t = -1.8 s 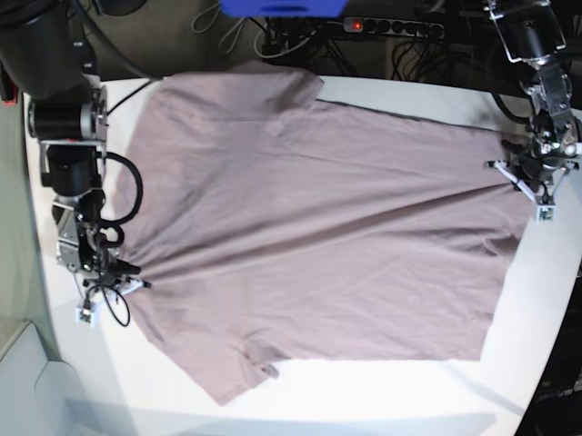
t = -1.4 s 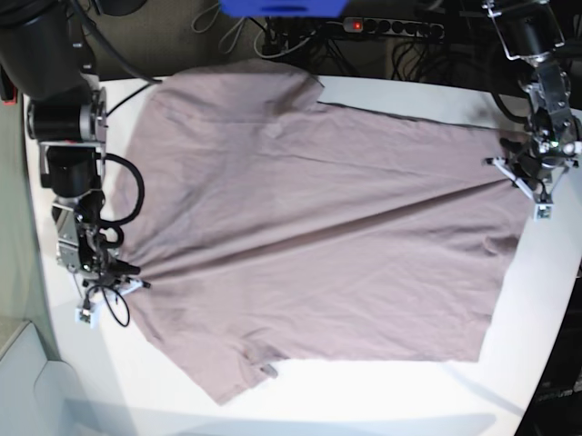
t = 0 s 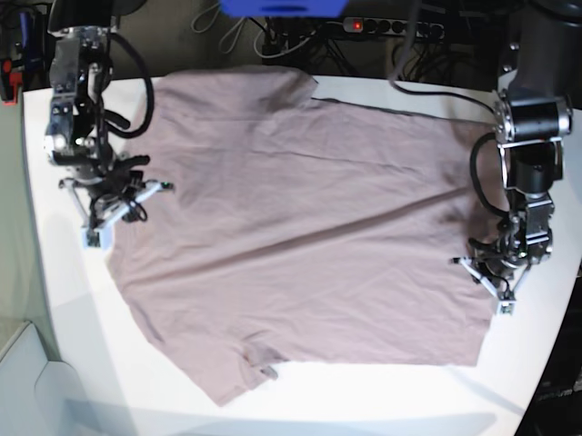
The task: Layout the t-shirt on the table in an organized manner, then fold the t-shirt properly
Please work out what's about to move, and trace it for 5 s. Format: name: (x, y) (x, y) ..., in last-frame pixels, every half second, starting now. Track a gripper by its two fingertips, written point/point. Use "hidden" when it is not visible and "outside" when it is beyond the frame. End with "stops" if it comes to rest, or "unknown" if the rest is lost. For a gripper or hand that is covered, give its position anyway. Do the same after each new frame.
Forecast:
robot's left gripper: (474, 276)/(474, 276) (489, 272)/(489, 272) (493, 293)/(492, 293) (529, 291)/(528, 291) (566, 195)/(522, 200) (522, 113)/(478, 111) (539, 104)/(498, 101) (532, 112)/(493, 112) (511, 114)/(508, 114) stops
robot's right gripper: (137, 218)/(136, 218) (150, 187)/(149, 187) (122, 208)/(122, 208) (123, 211)/(122, 211) (83, 181)/(60, 177) (107, 125)/(77, 125) (113, 106)/(83, 108) (116, 105)/(86, 106) (116, 104)/(86, 106) (134, 97)/(104, 103) (159, 86)/(129, 92)

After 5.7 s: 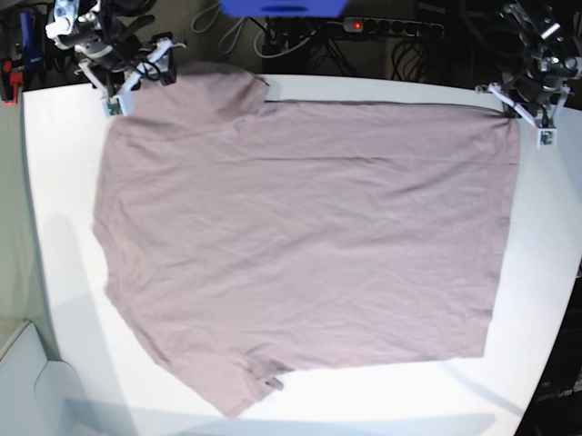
mauve t-shirt: (296, 231) (296, 231) (296, 231) (296, 243) (297, 255) (299, 268) (300, 276) stops
robot's left gripper: (511, 114)/(509, 114) (515, 115)/(513, 115) (516, 120)/(513, 119) (533, 152)/(531, 152) (538, 179)/(535, 179) (530, 204)/(528, 204) (533, 214)/(531, 214) (523, 222)/(521, 223) (523, 234)/(521, 235) (531, 231)/(511, 234) (536, 210)/(505, 213)
robot's right gripper: (172, 81)/(142, 87) (172, 87)/(145, 91) (159, 87)/(157, 87) (151, 114)/(150, 114) (141, 162)/(139, 162) (140, 206)/(139, 207) (145, 238)/(144, 239) (153, 245)/(151, 245) (156, 251)/(154, 251) (162, 248)/(144, 250) (157, 239)/(134, 243)

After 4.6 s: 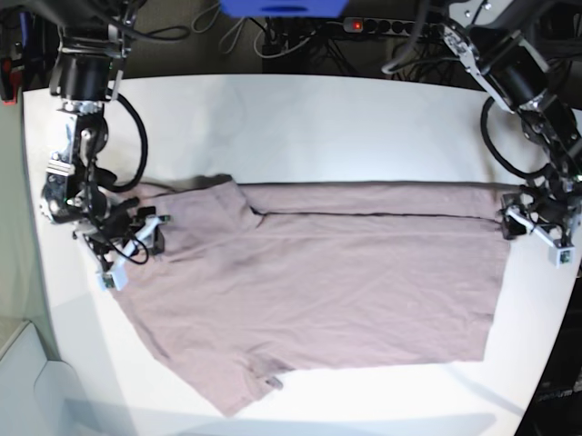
mauve t-shirt: (300, 279) (300, 279) (300, 279) (300, 279) (300, 279) (300, 279) (300, 278) (300, 277) (302, 284) (303, 280) (304, 264)
robot's left gripper: (535, 231)/(505, 234) (532, 212)/(501, 215) (527, 201)/(498, 204) (513, 200)/(506, 201) (510, 200)/(509, 200) (510, 200)/(509, 200) (510, 199)/(509, 199) (512, 199)/(511, 199) (544, 211)/(542, 211) (538, 230)/(536, 230) (539, 195)/(537, 194)
robot's right gripper: (162, 249)/(141, 251) (157, 238)/(134, 242) (146, 230)/(123, 234) (134, 218)/(112, 221) (128, 194)/(105, 199) (128, 190)/(106, 194) (127, 191)/(114, 193) (117, 200)/(115, 200) (95, 223)/(93, 223) (114, 251)/(112, 252) (115, 198)/(113, 199)

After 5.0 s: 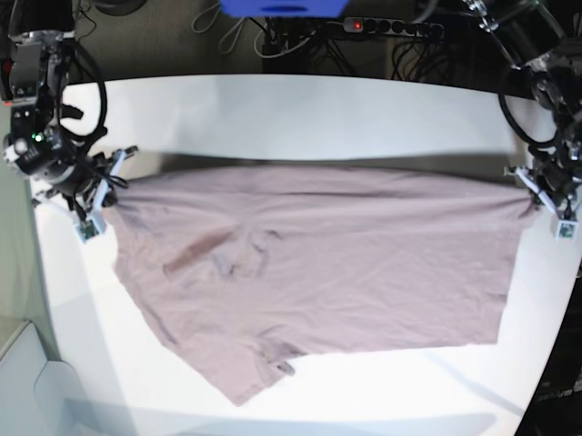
mauve t-shirt: (304, 265) (304, 247) (301, 230) (298, 214) (297, 207) stops
robot's left gripper: (536, 199)/(535, 199) (532, 166)/(531, 165) (511, 128)/(509, 128) (513, 126)/(512, 126) (517, 124)/(516, 124) (517, 119)/(515, 119) (531, 122)/(504, 118) (570, 150)/(542, 151) (580, 199)/(544, 204) (579, 207)/(536, 211) (579, 202)/(536, 206)
robot's right gripper: (115, 202)/(113, 203) (99, 144)/(97, 144) (113, 105)/(112, 105) (105, 108)/(103, 109) (105, 108)/(103, 108) (105, 107)/(89, 112) (93, 110)/(73, 115) (78, 138)/(44, 144) (117, 272)/(83, 277) (153, 296)/(124, 299) (151, 290)/(121, 292)

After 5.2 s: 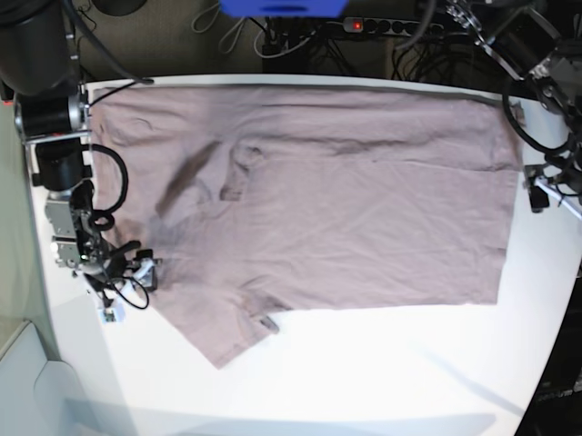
mauve t-shirt: (297, 204) (297, 204) (297, 204) (297, 204) (297, 204) (297, 204) (296, 203) (295, 199) (295, 190) (296, 175) (300, 162)
robot's left gripper: (577, 203)/(534, 206) (565, 242)/(525, 245) (518, 276)/(484, 283) (518, 262)/(484, 274) (495, 269)/(482, 272) (486, 271)/(484, 271) (475, 266)/(473, 266) (478, 271)/(476, 271) (485, 273)/(483, 273) (499, 256)/(498, 256) (521, 245)/(519, 245)
robot's right gripper: (155, 285)/(129, 287) (148, 287)/(146, 287) (148, 284)/(147, 284) (148, 284)/(147, 284) (148, 284)/(146, 284) (148, 282)/(146, 282) (141, 280)/(139, 280) (134, 272)/(133, 272) (114, 276)/(112, 276) (101, 249)/(99, 250) (113, 216)/(111, 217)

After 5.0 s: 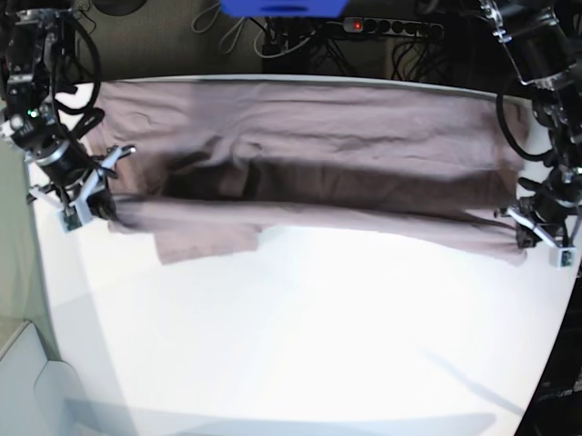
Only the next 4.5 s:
mauve t-shirt: (300, 162) (300, 154) (299, 149) (297, 146) stops
robot's left gripper: (521, 245)/(519, 245) (520, 209)/(518, 209) (519, 193)/(517, 193) (513, 168)/(511, 168) (509, 163)/(508, 163) (508, 168)/(500, 170) (516, 168)/(491, 174) stops
robot's right gripper: (113, 216)/(111, 217) (118, 186)/(116, 187) (116, 168)/(114, 169) (116, 167)/(114, 168) (117, 159)/(116, 160) (121, 153)/(107, 159) (88, 167)/(62, 174) (178, 233)/(153, 248) (200, 239)/(178, 249) (185, 241)/(182, 242)

